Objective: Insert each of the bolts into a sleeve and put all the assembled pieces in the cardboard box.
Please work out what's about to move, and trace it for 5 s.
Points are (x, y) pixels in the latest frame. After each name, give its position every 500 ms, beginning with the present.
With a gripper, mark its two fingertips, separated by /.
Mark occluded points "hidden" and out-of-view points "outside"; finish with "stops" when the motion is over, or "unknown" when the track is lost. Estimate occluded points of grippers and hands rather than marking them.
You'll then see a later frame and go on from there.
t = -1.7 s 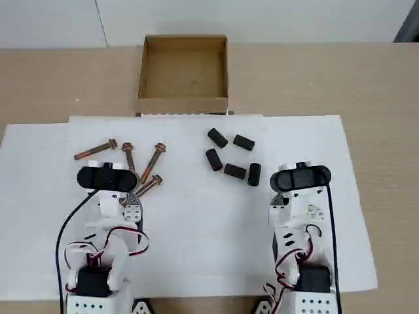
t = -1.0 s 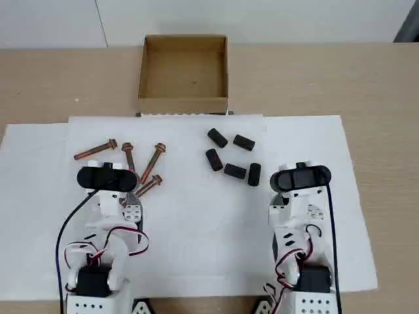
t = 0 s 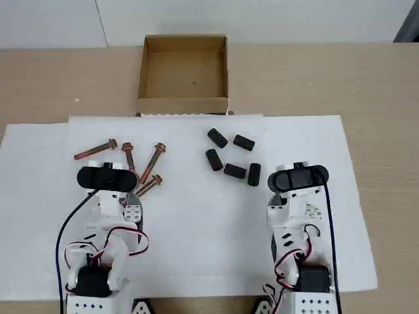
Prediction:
left gripper: (126, 188)/(131, 189) (131, 190)/(136, 190) (136, 191)/(140, 192) (131, 187)/(135, 187) (124, 173)/(129, 174) (118, 163)/(123, 164) (109, 169)/(114, 170) (110, 179)/(117, 181) stops
right gripper: (279, 191)/(284, 190) (279, 191)/(284, 190) (278, 191)/(283, 190) (283, 186)/(288, 185) (288, 178)/(293, 177) (286, 157)/(293, 155) (274, 141)/(282, 136) (250, 147)/(259, 137) (240, 148)/(251, 134) (240, 150)/(249, 135) (240, 152)/(247, 135)

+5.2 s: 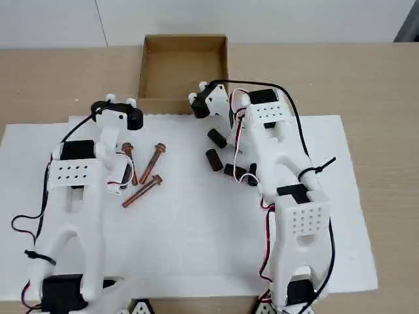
black cylindrical sleeve: hidden hidden (263, 145) (302, 148) (318, 154) (318, 158) (318, 158) hidden hidden hidden (308, 166)
copper-colored flange bolt: (153, 164) (153, 164) (153, 164) (153, 164) (153, 164) (153, 164) (153, 164) (153, 157) (153, 145) (152, 135) (150, 138)
left gripper: (111, 182)/(117, 183) (112, 186)/(119, 187) (112, 185)/(118, 187) (126, 163)/(134, 165) (140, 148)/(155, 152) (145, 149)/(162, 154) (147, 151)/(163, 156) (148, 146)/(162, 150) (150, 134)/(161, 138) (151, 125)/(159, 128) (145, 130)/(156, 131)
right gripper: (240, 151)/(247, 136) (242, 149)/(248, 136) (258, 150)/(264, 139) (297, 153)/(303, 142) (313, 159)/(319, 148) (313, 163)/(319, 152) (313, 163)/(319, 152) (314, 163)/(322, 154) (317, 163)/(327, 156) (317, 164)/(331, 160) (299, 168)/(315, 166)

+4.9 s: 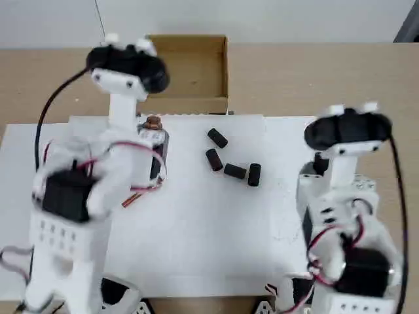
black cylindrical sleeve: (321, 165) (257, 171) (210, 189) (192, 201) (193, 199) (197, 196) (196, 198) (193, 201) hidden hidden (200, 196)
copper-colored flange bolt: (151, 135) (143, 152) (144, 164) (148, 167) (158, 171) (169, 177) (174, 179) (180, 186) (188, 198) (193, 196) (200, 194)
left gripper: (148, 127)/(158, 128) (134, 144)/(148, 144) (129, 155)/(143, 152) (132, 157)/(146, 152) (143, 160)/(157, 155) (154, 165)/(168, 160) (158, 167)/(173, 163) (166, 175)/(180, 172) (176, 189)/(191, 189) (175, 187)/(196, 192) (164, 178)/(192, 183)
right gripper: (312, 166)/(328, 166) (250, 174)/(265, 169) (203, 191)/(217, 184) (184, 202)/(199, 194) (185, 201)/(200, 191) (188, 198)/(204, 187) (187, 200)/(202, 189) (184, 203)/(199, 191) (185, 203)/(200, 191) (187, 199)/(202, 189) (191, 198)/(206, 186)

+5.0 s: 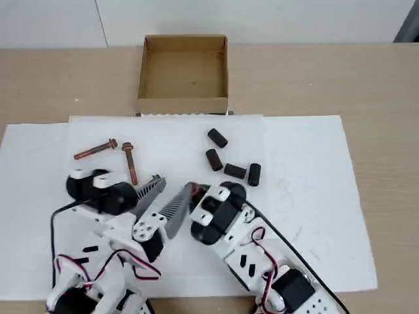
black cylindrical sleeve: (200, 196) hidden hidden hidden hidden hidden hidden hidden hidden (219, 77) (219, 77)
copper-colored flange bolt: (200, 194) (236, 179) hidden hidden hidden hidden hidden hidden hidden (219, 77) (219, 77)
left gripper: (164, 178)/(192, 183) (122, 171)/(128, 172) (122, 183)/(128, 183) (122, 190)/(127, 190) stops
right gripper: (191, 198)/(206, 186) (227, 184)/(242, 175) (218, 155)/(233, 148) (209, 111)/(222, 105) (201, 80)/(213, 75) (197, 77)/(211, 66) (197, 84)/(217, 68) (203, 99)/(220, 89) (207, 118)/(223, 112) (206, 149)/(224, 143) (206, 159)/(223, 151)

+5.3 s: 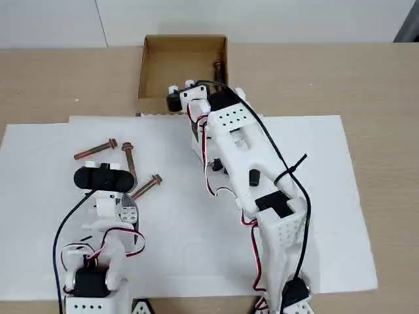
black cylindrical sleeve: (214, 160) (214, 160) (217, 155) (217, 148) hidden (276, 173) (279, 189) (283, 199) (297, 198) stops
left gripper: (122, 190)/(127, 190) (122, 190)/(127, 190) (122, 190)/(127, 190) (120, 190)/(125, 191) (108, 189)/(113, 189) (101, 178)/(107, 179) (116, 187)/(123, 191) (137, 186)/(148, 194) (139, 183)/(153, 193) (138, 181)/(149, 191) (140, 183)/(148, 191)
right gripper: (206, 162)/(223, 154) (208, 162)/(219, 156) (210, 156)/(222, 150) (216, 150)/(228, 145) (246, 156)/(259, 151) (269, 173)/(283, 170) (271, 189)/(286, 186) (276, 199)/(291, 195) (289, 198)/(304, 194) stops

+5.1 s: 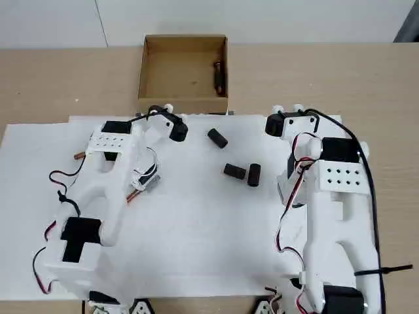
black cylindrical sleeve: (297, 198) (297, 198) (297, 186) (302, 174) (276, 177) (228, 190) (202, 199) (198, 200) (198, 200) (198, 200) hidden
copper-colored flange bolt: (143, 189) (144, 187) (140, 176) (140, 173) (144, 176) (148, 179) (158, 171) (172, 176) (177, 180) (186, 189) (189, 200)
left gripper: (140, 183)/(149, 191) (144, 183)/(149, 188) (141, 169)/(147, 175) (142, 163)/(151, 167) (142, 165)/(154, 166) (139, 168)/(153, 167) (144, 162)/(158, 156) (158, 166)/(172, 161) (164, 169)/(179, 165) (175, 178)/(189, 176) (179, 190)/(193, 190)
right gripper: (290, 198)/(304, 194) (290, 198)/(304, 194) (289, 189)/(304, 185) (293, 176)/(310, 174) (267, 179)/(284, 176) (220, 195)/(235, 187) (195, 204)/(210, 194) (191, 205)/(206, 195) (191, 205)/(206, 195) (189, 206)/(205, 195) (185, 208)/(200, 198)

